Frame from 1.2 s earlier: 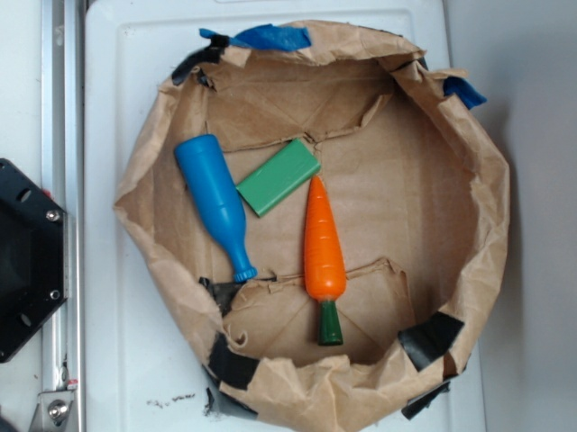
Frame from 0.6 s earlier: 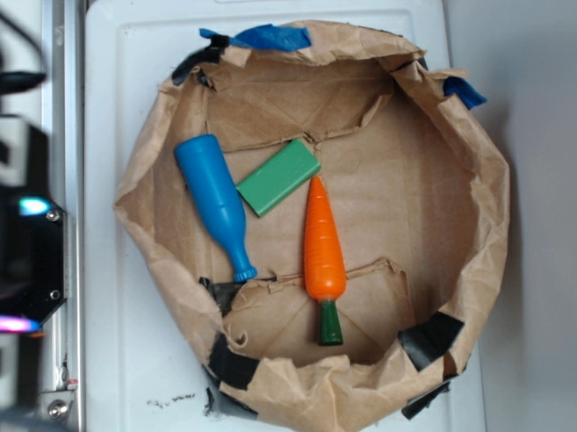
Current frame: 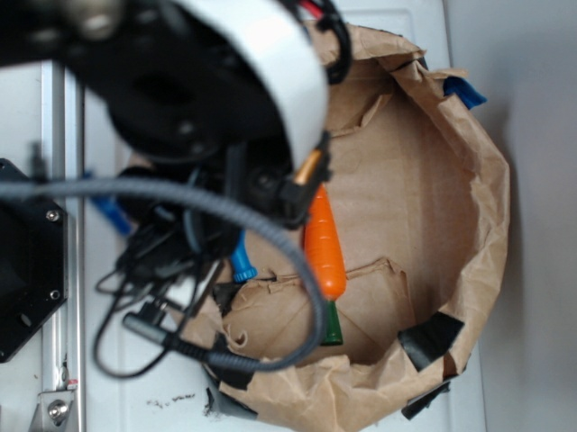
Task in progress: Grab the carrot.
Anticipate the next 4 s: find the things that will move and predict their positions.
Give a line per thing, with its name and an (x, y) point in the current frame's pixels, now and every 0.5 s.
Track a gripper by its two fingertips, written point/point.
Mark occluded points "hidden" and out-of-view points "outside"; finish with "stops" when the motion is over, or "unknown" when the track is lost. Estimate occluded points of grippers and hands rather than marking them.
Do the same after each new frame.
orange toy carrot: (324, 261) (324, 261) (324, 261) (324, 261) (323, 260) (322, 257) (318, 237) (302, 213) (288, 198)
robot's right gripper: (264, 153)/(210, 262) (337, 162)/(265, 242) (376, 190)/(314, 255) (360, 233)/(298, 286) (355, 253)/(302, 296) (349, 256)/(301, 297) (358, 209)/(323, 269) (326, 162)/(317, 242) (312, 146)/(319, 232)

